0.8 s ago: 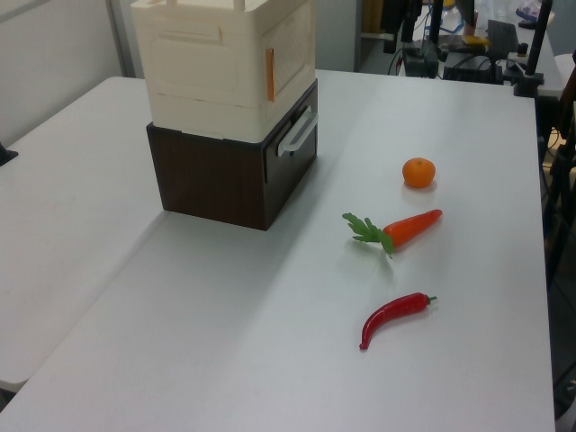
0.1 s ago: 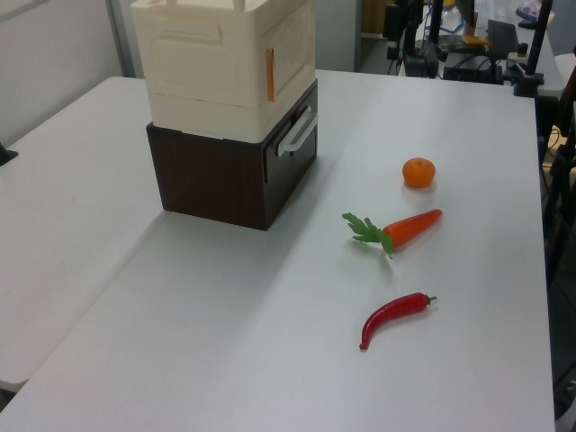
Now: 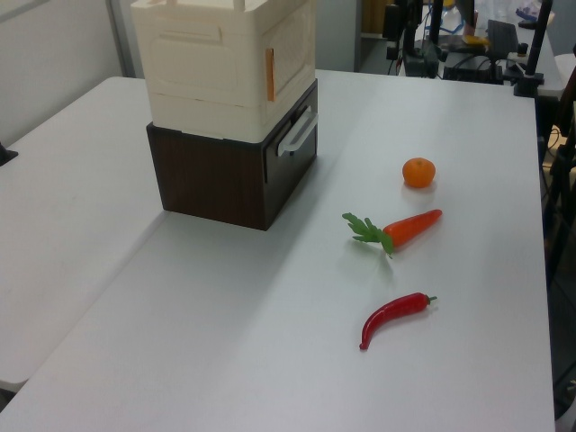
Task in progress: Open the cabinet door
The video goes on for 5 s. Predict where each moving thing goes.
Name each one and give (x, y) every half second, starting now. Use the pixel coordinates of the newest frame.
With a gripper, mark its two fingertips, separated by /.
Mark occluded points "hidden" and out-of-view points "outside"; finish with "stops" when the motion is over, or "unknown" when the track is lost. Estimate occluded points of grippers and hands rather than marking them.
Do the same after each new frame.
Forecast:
gripper: (408, 52)/(393, 62) (407, 46)/(394, 60) (405, 48)/(394, 65) (398, 49)/(388, 66) (372, 51)/(363, 65) (330, 48)/(321, 62) (297, 60)/(288, 73) (276, 75)/(270, 85) (274, 74)/(271, 80) (274, 74)/(272, 77) (285, 76)/(284, 79)

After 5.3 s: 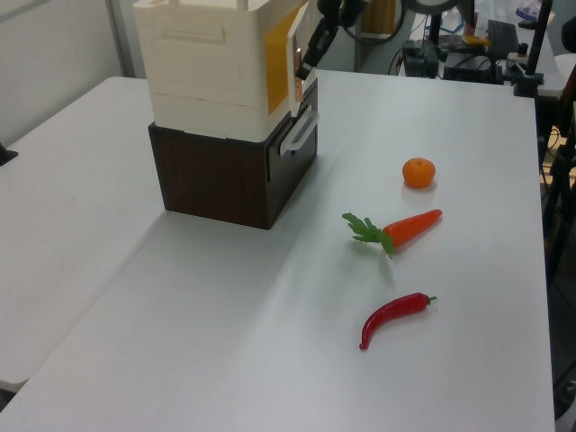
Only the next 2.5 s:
cream cabinet door: (301, 52) (333, 46) (355, 40) (363, 37) (367, 34) (368, 32)
gripper: (302, 75)/(300, 78) (357, 58)/(357, 62) (414, 26)/(414, 40) (474, 5)/(469, 15) (466, 12)/(454, 26) (430, 40)/(422, 56)

